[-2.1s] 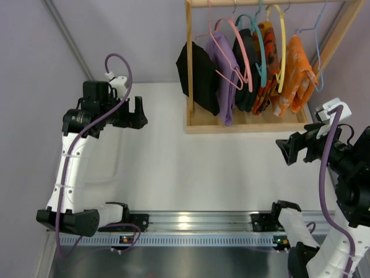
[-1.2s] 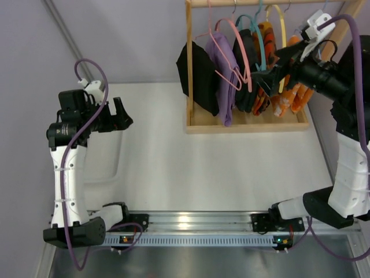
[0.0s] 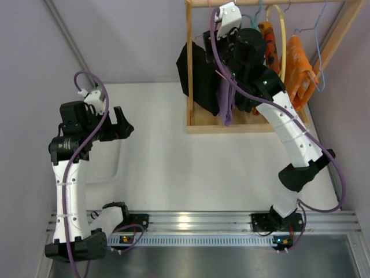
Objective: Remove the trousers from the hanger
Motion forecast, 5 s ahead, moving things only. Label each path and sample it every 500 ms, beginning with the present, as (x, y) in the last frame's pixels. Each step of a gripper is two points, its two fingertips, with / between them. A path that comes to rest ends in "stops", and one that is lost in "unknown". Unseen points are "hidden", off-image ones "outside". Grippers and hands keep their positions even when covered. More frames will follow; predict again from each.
black drawstring trousers: (200, 77) (197, 73) (193, 68) (194, 66) (201, 66) (213, 71) (220, 103) (224, 114) (225, 110) (225, 100) (222, 97)
purple trousers: (223, 75) (221, 76) (219, 77) (221, 78) (225, 78) (227, 79) (219, 70) stops
thin pink wire hanger: (217, 54) (214, 53) (209, 52) (213, 53) (225, 57) (240, 67) (255, 96) (256, 103) (253, 96) (250, 86) (250, 83)
robot's left gripper: (112, 130)/(132, 129) (112, 134)/(133, 133) (112, 134)/(132, 133) (112, 134)/(132, 132) (112, 129)/(133, 128) (115, 120)/(136, 124) (131, 110)/(150, 121) (182, 118)/(197, 140) (220, 129)/(238, 148) (217, 127)/(239, 139) (214, 127)/(216, 128)
robot's right gripper: (205, 42)/(219, 36) (204, 45)/(212, 42) (206, 44)/(206, 44) (208, 44)/(208, 44) (223, 36)/(223, 36) (239, 51)/(239, 51) (257, 90)/(257, 90) (252, 103)/(252, 103) (247, 89)/(247, 89) (245, 77)/(245, 77) (247, 75)/(247, 75)

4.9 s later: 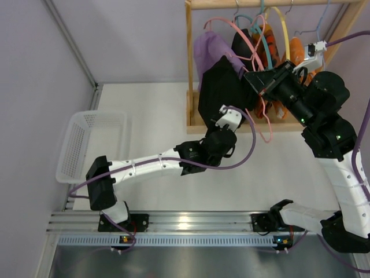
black drawstring trousers: (223, 97) (218, 97) (213, 110) (206, 93) (152, 83) (74, 119) (55, 129) (66, 119) (78, 129) (86, 148) (94, 150)
purple trousers: (219, 68) (218, 68) (217, 72) (218, 74) stops
thin pink wire hanger: (251, 82) (246, 85) (237, 105) (228, 121) (227, 130) (226, 135) (226, 134) (226, 133) (227, 131) (229, 130) (232, 120)
robot's left gripper: (217, 124)/(224, 127) (208, 122)/(208, 122) (206, 85)/(206, 85) (195, 51)/(195, 51) (104, 26)/(105, 26) (16, 62)/(16, 62) (15, 102)/(15, 102) (37, 81)/(38, 81) (45, 111)/(45, 111) (69, 133)/(70, 133) (94, 137)/(98, 136)
robot's right gripper: (247, 74)/(247, 74) (244, 76)/(244, 76) (233, 98)/(233, 98) (230, 115)/(230, 115) (231, 125)/(231, 125) (231, 132)/(231, 132) (232, 131)/(232, 131) (233, 130)/(233, 130) (234, 129)/(234, 129) (237, 127)/(237, 127) (241, 118)/(241, 118)

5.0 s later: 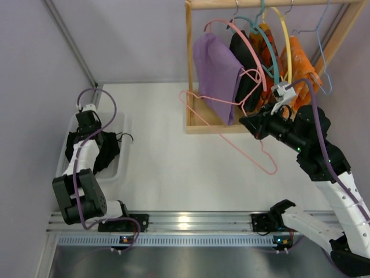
thin pink wire hanger: (231, 120) (244, 111) (267, 116) (287, 100) (246, 70) (223, 54) (212, 47) (199, 44) (200, 46) stops
robot's left gripper: (94, 137)/(97, 137) (73, 118)/(97, 113) (80, 112)/(105, 111) (85, 109)/(109, 108) (86, 110)/(109, 108) (86, 113)/(110, 110) (87, 117)/(110, 113) (87, 120)/(111, 117) stops
robot's right gripper: (241, 119)/(241, 119) (254, 106)/(254, 106) (275, 112)/(275, 112) (300, 99)/(300, 99) (257, 65)/(257, 65) (227, 45)/(227, 45) (218, 31)/(218, 31) (202, 43)/(202, 43) (197, 56)/(210, 49) (212, 58)/(238, 43) (242, 54)/(267, 44)

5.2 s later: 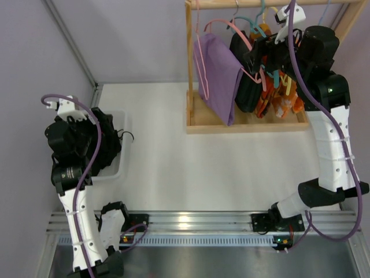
purple trousers: (218, 76) (218, 76) (216, 75) (215, 78) (220, 66) (222, 74) (229, 95) (239, 117) (239, 118) (240, 115) (239, 112)
thick curved pink hanger: (239, 50) (239, 50) (234, 51) (233, 51) (242, 43) (246, 52) (257, 78) (266, 102) stops
robot's left gripper: (87, 120)/(110, 116) (87, 121)/(110, 116) (88, 122)/(111, 117) (88, 122)/(111, 117) (88, 122)/(111, 117) (91, 120)/(114, 117) (99, 112)/(122, 115) (145, 107)/(164, 122) (214, 136)/(228, 155) (241, 149)/(258, 166) (229, 137)/(247, 149)
robot's right gripper: (244, 56)/(265, 49) (242, 62)/(254, 58) (239, 67)/(240, 67) (237, 66)/(238, 66) (245, 58)/(246, 58) (251, 69)/(252, 69) (262, 105)/(263, 105) (270, 124)/(271, 124) (269, 121)/(270, 121) (269, 119)/(270, 119) (271, 118)/(272, 118)

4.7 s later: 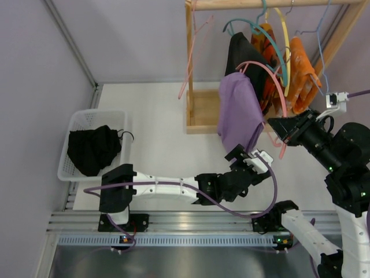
purple trousers: (239, 115) (239, 110) (238, 110) (239, 113) (237, 116) (236, 118) (236, 118) (232, 118) (231, 108) (226, 80) (191, 62)
thick curved pink hanger: (267, 102) (268, 100) (268, 101) (268, 101) (266, 102) (265, 102) (265, 102) (260, 107) (254, 113) (249, 123) (249, 130)
robot's left gripper: (242, 147)/(259, 163) (222, 138)/(239, 150) (216, 136)/(233, 149) (212, 137)/(230, 152) (210, 132)/(228, 146) (219, 124)/(237, 138) (223, 124)/(239, 137) (227, 121)/(228, 122) (234, 91)/(234, 91) (231, 52)/(231, 52) (188, 8)/(188, 8)
robot's right gripper: (269, 118)/(270, 119) (271, 118)/(272, 118) (272, 119)/(272, 119) (271, 119)/(272, 120) (269, 120)/(270, 121) (268, 121)/(269, 121) (268, 120)/(269, 120) (265, 123)/(266, 123) (256, 130)/(257, 130) (254, 138)/(255, 138) (254, 147)/(255, 147)

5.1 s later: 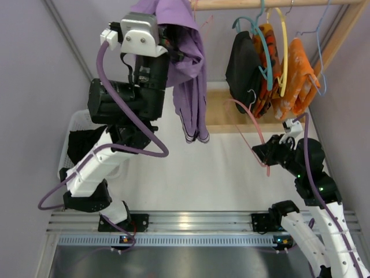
purple trousers: (179, 59) (92, 62) (36, 138) (45, 165) (80, 135) (98, 145) (100, 144) stops
thick curved pink hanger: (250, 131) (251, 132) (249, 133) (249, 133) (252, 131) (255, 132) (257, 132) (261, 118) (261, 98) (252, 70) (242, 47)
robot's left gripper: outside (30, 3)/(31, 3) outside outside (62, 107)/(62, 107) (91, 133)/(98, 133) (83, 129)/(107, 129) (82, 117)/(107, 116) (82, 116)/(107, 115) (84, 118)/(109, 115) (84, 121)/(108, 115)
robot's right gripper: (254, 147)/(255, 147) (254, 148)/(255, 147) (252, 147)/(254, 147) (252, 148)/(253, 148) (256, 145)/(257, 145) (262, 150)/(263, 149) (266, 157)/(267, 157) (266, 137)/(268, 136) (267, 116)/(268, 116) (257, 88)/(258, 88) (242, 65)/(244, 64)

